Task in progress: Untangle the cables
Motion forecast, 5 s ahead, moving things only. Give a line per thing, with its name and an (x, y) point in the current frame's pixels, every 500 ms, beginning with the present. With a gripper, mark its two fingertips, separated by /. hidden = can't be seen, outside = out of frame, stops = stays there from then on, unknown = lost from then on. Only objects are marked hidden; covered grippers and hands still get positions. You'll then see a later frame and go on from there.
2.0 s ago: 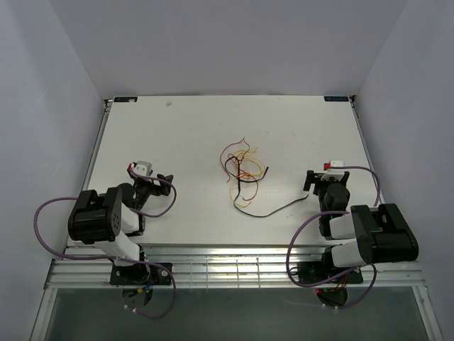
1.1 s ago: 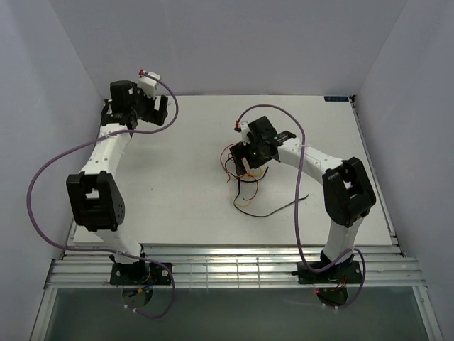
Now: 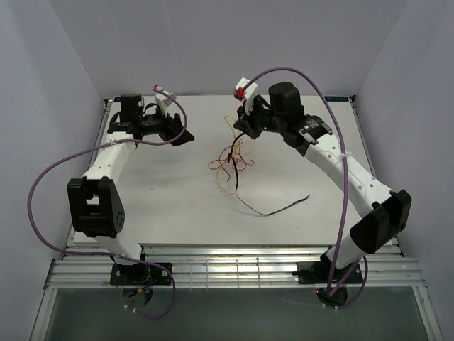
yellow cable: (233, 151) (220, 128) (216, 136) (214, 124) (200, 68) (199, 62) (207, 77) (205, 77) (204, 79) (200, 78) (207, 95)
red cable: (230, 160) (219, 151) (211, 174) (213, 167) (205, 122) (203, 114) (209, 139) (211, 139) (207, 155) (208, 142) (233, 137)
black cable: (248, 179) (245, 174) (240, 195) (241, 194) (239, 194) (239, 197) stops
robot's left gripper: (183, 128)/(195, 138) (196, 93)/(204, 112) (206, 91)/(209, 109) (211, 100)/(211, 100) outside outside (196, 27)/(196, 27) (196, 27)/(196, 27) (194, 19)/(194, 19) (194, 19)/(194, 19) (187, 22)/(187, 22)
robot's right gripper: (235, 126)/(235, 125) (221, 98)/(222, 98) (217, 107)/(217, 107) (212, 116)/(221, 96) (210, 142)/(222, 129) (206, 128)/(217, 119) (208, 141)/(216, 132) (210, 133)/(224, 125) (211, 144)/(221, 137) (212, 139)/(213, 139) (236, 136)/(236, 136)

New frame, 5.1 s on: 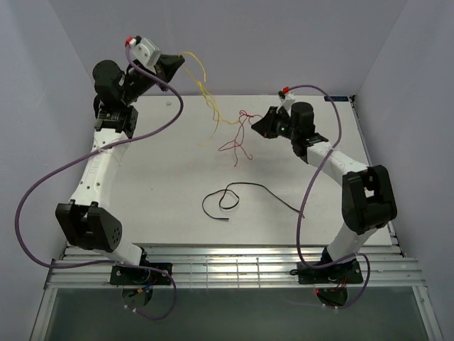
yellow cable: (209, 99) (222, 137) (211, 159) (186, 134) (158, 97) (170, 142) (173, 151) (171, 156) (167, 162) stops
red cable: (240, 136) (276, 68) (330, 51) (350, 71) (290, 114) (257, 115) (230, 108) (218, 124) (220, 151) (229, 149) (230, 147)
robot's left gripper: (184, 58)/(184, 58) (186, 148)/(186, 148) (171, 161)/(171, 161) (163, 128)/(163, 128) (147, 63)/(147, 63) (149, 139)/(154, 141) (140, 145)/(160, 152) (148, 141)/(166, 148) (145, 137)/(165, 144) (145, 133)/(165, 140) (149, 132)/(168, 140)
robot's right gripper: (251, 126)/(252, 126) (291, 24)/(291, 24) outside (377, 25)/(377, 25) (312, 83)/(313, 83) (259, 96)/(259, 95) (240, 61)/(241, 60) (236, 118)/(236, 117) (238, 157)/(254, 153) (238, 169)/(256, 158) (227, 197)/(243, 186)

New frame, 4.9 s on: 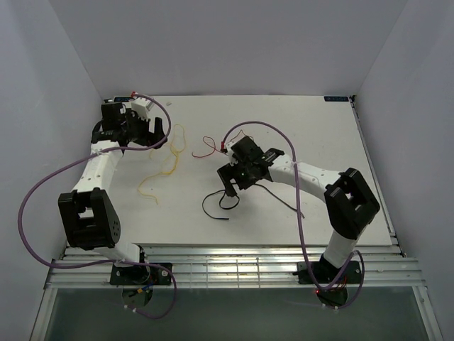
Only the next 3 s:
black cable: (240, 198) (240, 199) (272, 176) (285, 156) (289, 161) (289, 171) (289, 170)
robot's left gripper: (148, 132)/(168, 139) (152, 132)/(171, 140) (151, 131)/(170, 139) (150, 129)/(169, 137) (150, 128)/(169, 137) (149, 128)/(169, 136) (135, 135)/(158, 138)
robot's right gripper: (228, 194)/(245, 183) (235, 197)/(236, 197) (288, 150)/(288, 150) (311, 97)/(312, 97) (311, 154)/(311, 154) (297, 166)/(319, 167) (323, 141)/(346, 147)

